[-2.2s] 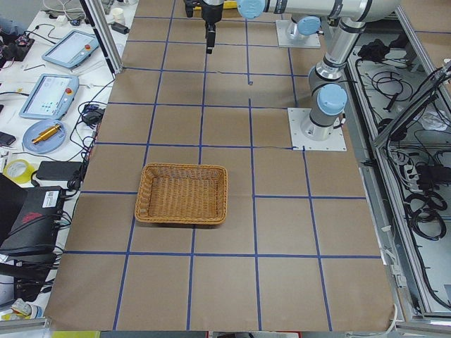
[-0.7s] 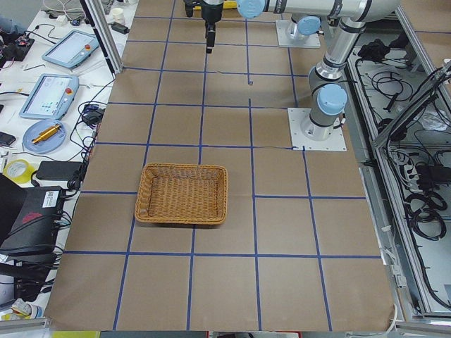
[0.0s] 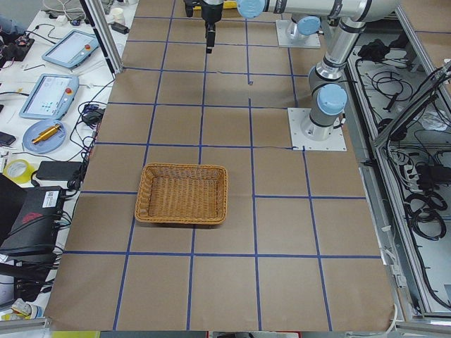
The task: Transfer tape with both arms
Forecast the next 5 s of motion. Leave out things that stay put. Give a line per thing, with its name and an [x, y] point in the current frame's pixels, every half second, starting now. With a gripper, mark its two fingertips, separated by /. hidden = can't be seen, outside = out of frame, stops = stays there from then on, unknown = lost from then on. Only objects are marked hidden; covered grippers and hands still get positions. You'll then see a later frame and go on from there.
robot's right gripper: outside outside outside outside outside outside outside outside outside outside [197, 39]/[198, 37]

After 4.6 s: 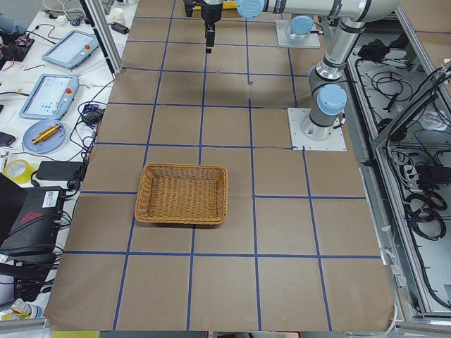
yellow tape roll: hidden [197, 29] [192, 47] [188, 63] [189, 65] stops
robot's right gripper: [199, 5]/[199, 3] [196, 44]/[197, 42] [188, 64]/[189, 61] [188, 72]/[189, 70] [187, 62]/[190, 54] [189, 13]/[191, 2] outside outside stops

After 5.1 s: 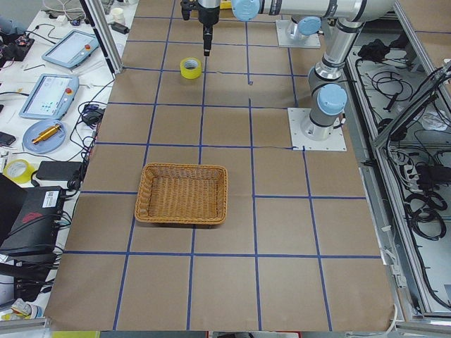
yellow tape roll: [190, 68] [190, 68] [190, 68] [190, 68] [190, 68] [190, 68] [190, 68] [190, 68] [190, 68] [181, 67] [169, 84]
robot's left gripper: [207, 57]/[207, 43] [206, 56]/[206, 41] [205, 55]/[205, 40] [204, 56]/[204, 42] [196, 62]/[195, 47] [188, 66]/[188, 52] [190, 75]/[190, 62] [191, 80]/[191, 68] [191, 79]/[191, 73] [184, 74]/[184, 71] [167, 85]/[167, 82]

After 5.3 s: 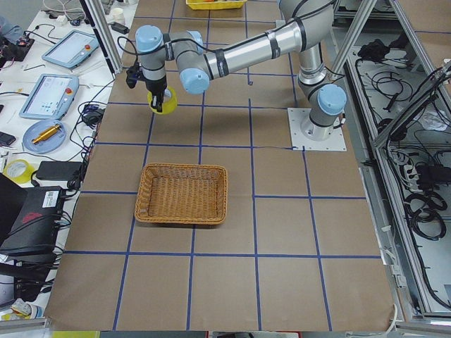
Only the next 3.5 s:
yellow tape roll: [163, 101] [167, 130] [171, 160] [175, 190] stops
robot's left gripper: [161, 110]/[162, 106] [164, 165]/[165, 161] [169, 197]/[171, 193] [170, 201]/[172, 196] [155, 153]/[163, 136] [169, 84]/[176, 69] [201, 56]/[204, 42] [212, 57]/[212, 43]

